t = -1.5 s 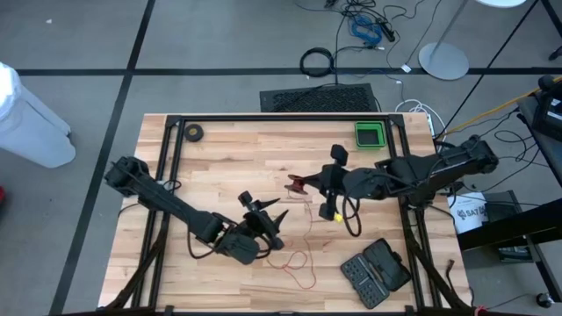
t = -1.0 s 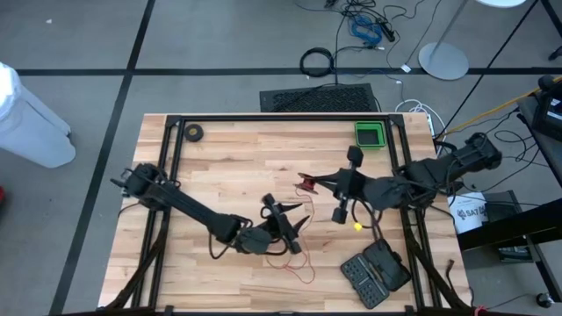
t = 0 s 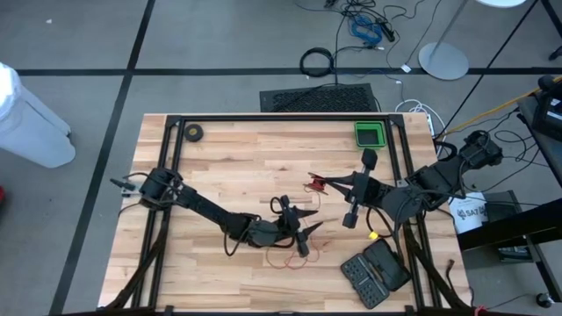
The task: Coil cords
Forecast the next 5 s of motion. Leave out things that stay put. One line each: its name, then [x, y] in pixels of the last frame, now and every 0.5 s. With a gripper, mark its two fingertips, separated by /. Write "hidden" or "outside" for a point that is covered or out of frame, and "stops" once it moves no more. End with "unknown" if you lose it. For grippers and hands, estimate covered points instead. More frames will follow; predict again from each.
robot's left gripper: [318, 212]/[323, 223] [319, 208]/[322, 216] [311, 204]/[316, 212] [316, 205]/[320, 213] [313, 207]/[317, 215] [315, 202]/[320, 210] [317, 202]/[321, 210] [320, 207]/[322, 209] [330, 202]/[330, 203] [345, 221]/[345, 221] [342, 220]/[342, 220]

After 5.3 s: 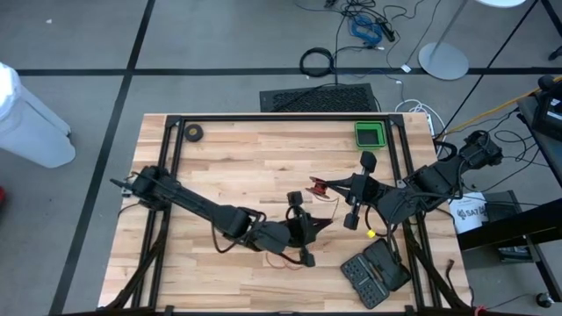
spool of red wire: [319, 188] [318, 192] [318, 195] [316, 195] [314, 197] [315, 206] [316, 215] [315, 210] [315, 209] [314, 208] [308, 213]
loose red wire: [305, 239] [297, 239] [291, 240] [292, 240] [293, 240] [289, 242] [287, 243] [287, 244] [289, 245] [291, 248] [291, 250]
robot's left gripper: [332, 220]/[332, 220] [319, 213]/[319, 213] [297, 200]/[297, 200] [306, 211]/[306, 212] [311, 204]/[311, 204] [301, 204]/[301, 204] [288, 201]/[288, 201] [280, 208]/[280, 209] [292, 220]/[294, 228] [283, 215]/[286, 227] [283, 221]/[284, 232]
robot's right gripper: [327, 184]/[327, 184] [326, 187]/[326, 187] [326, 191]/[326, 191] [324, 187]/[324, 187] [321, 193]/[321, 193] [322, 200]/[322, 200] [323, 210]/[323, 210] [323, 204]/[323, 204] [322, 204]/[322, 204] [322, 201]/[322, 201] [313, 206]/[313, 206]

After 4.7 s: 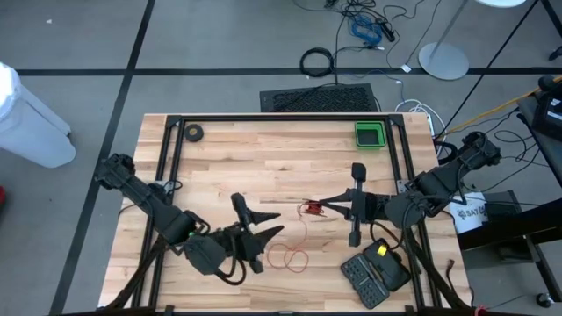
spool of red wire: [313, 208] [304, 215] [295, 223] [294, 220] stops
robot's left gripper: [281, 214]/[284, 226] [283, 222]/[284, 233] [283, 223]/[284, 235] [278, 232]/[279, 244] [286, 224]/[288, 235] [285, 230]/[286, 241] [284, 223]/[286, 234] [283, 225]/[285, 236] [286, 222]/[288, 233] [289, 221]/[291, 229] [290, 222]/[290, 222]
robot's right gripper: [320, 202]/[320, 202] [306, 216]/[306, 216] [301, 219]/[301, 219] [299, 214]/[299, 214] stops

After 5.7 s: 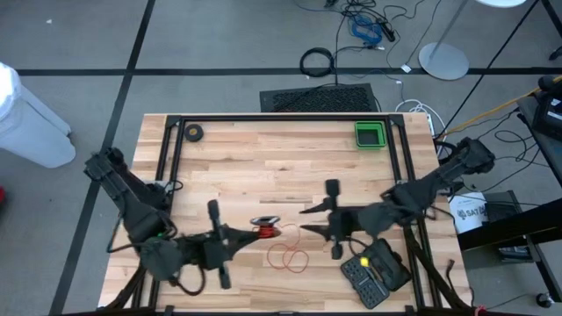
spool of red wire: [266, 227] [255, 240] [253, 242] [251, 243] [252, 243] [252, 242] [247, 245] [243, 251] [246, 255] [250, 258] [256, 259]
loose red wire: [288, 251] [286, 253] [285, 254] [285, 254] [285, 254] [286, 254] [288, 255] [293, 254] [295, 252] [298, 249] [300, 247]
robot's left gripper: [262, 234]/[262, 234] [249, 246]/[249, 247] [247, 249]/[247, 250] [246, 249]/[246, 250] [246, 249]/[246, 250] [246, 249]/[246, 250] [245, 249]/[245, 250] [234, 258]/[234, 259] [246, 255]/[246, 256] [248, 254]/[247, 254] [247, 263]/[247, 264]
robot's right gripper: [301, 225]/[300, 213] [277, 238]/[276, 228] [252, 242]/[251, 230] [252, 241]/[251, 231] [256, 242]/[256, 236] [264, 238]/[264, 238] [301, 247]/[301, 247] [318, 248]/[318, 248] [319, 243]/[319, 243] [318, 235]/[318, 235] [318, 235]/[318, 235]

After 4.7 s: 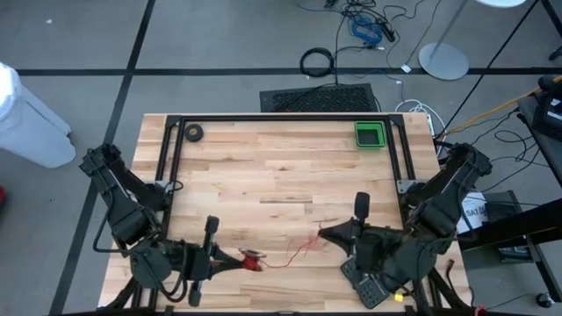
spool of red wire: [251, 260] [261, 258] [278, 263] [294, 269] [298, 281] [295, 292] [292, 299] [289, 303] [283, 311] hidden [273, 278]
loose red wire: [299, 248] [300, 254] [293, 255] [291, 252] [291, 251] [285, 248] [284, 248] [282, 251] [273, 255] stops
robot's left gripper: [245, 262]/[245, 263] [251, 263]/[251, 264] [271, 268]/[271, 268] [283, 268]/[282, 269] [291, 278]/[291, 278] [284, 296]/[283, 296] [283, 299]/[282, 300] [280, 304]/[279, 305] outside outside [270, 301]/[269, 302]
robot's right gripper: [319, 232]/[319, 232] [318, 241]/[318, 241] [303, 247]/[303, 247] [288, 240]/[288, 240] [283, 230]/[283, 230] [281, 219]/[281, 219] [283, 221]/[283, 221] [277, 229]/[277, 229] [271, 237]/[271, 237] [275, 244]/[275, 244] [283, 253]/[283, 253]

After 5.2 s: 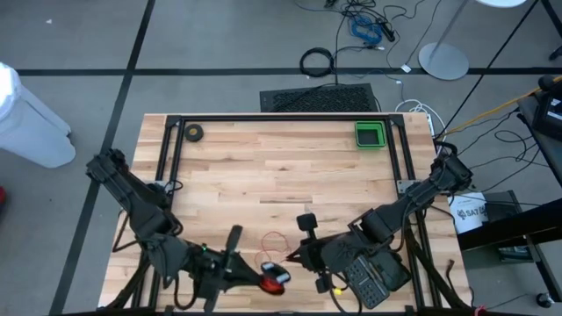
spool of red wire: [273, 278] [262, 251] [259, 244] [262, 249] [264, 254] [270, 266] [278, 279] [283, 286] [278, 273] [274, 260] [270, 250]
loose red wire: [274, 251] [279, 252] [286, 254] [296, 258] [305, 263] [299, 262] [289, 260] [282, 258] [285, 258] [288, 259] [291, 259]
robot's left gripper: [265, 283]/[264, 284] [258, 252]/[258, 253] [250, 244]/[250, 245] [248, 243]/[248, 244] [255, 252]/[255, 253] [268, 268]/[267, 268] [273, 285]/[272, 286] [274, 290]/[274, 291] [267, 309]/[267, 309] [270, 283]/[270, 284] [261, 252]/[261, 253]
robot's right gripper: [287, 258]/[287, 258] [301, 262]/[301, 262] [317, 257]/[317, 257] [321, 260]/[321, 260] [314, 262]/[314, 262] [293, 241]/[293, 241] [278, 242]/[278, 242] [274, 249]/[274, 249] [269, 254]/[269, 254] [277, 253]/[277, 253] [296, 244]/[296, 244]

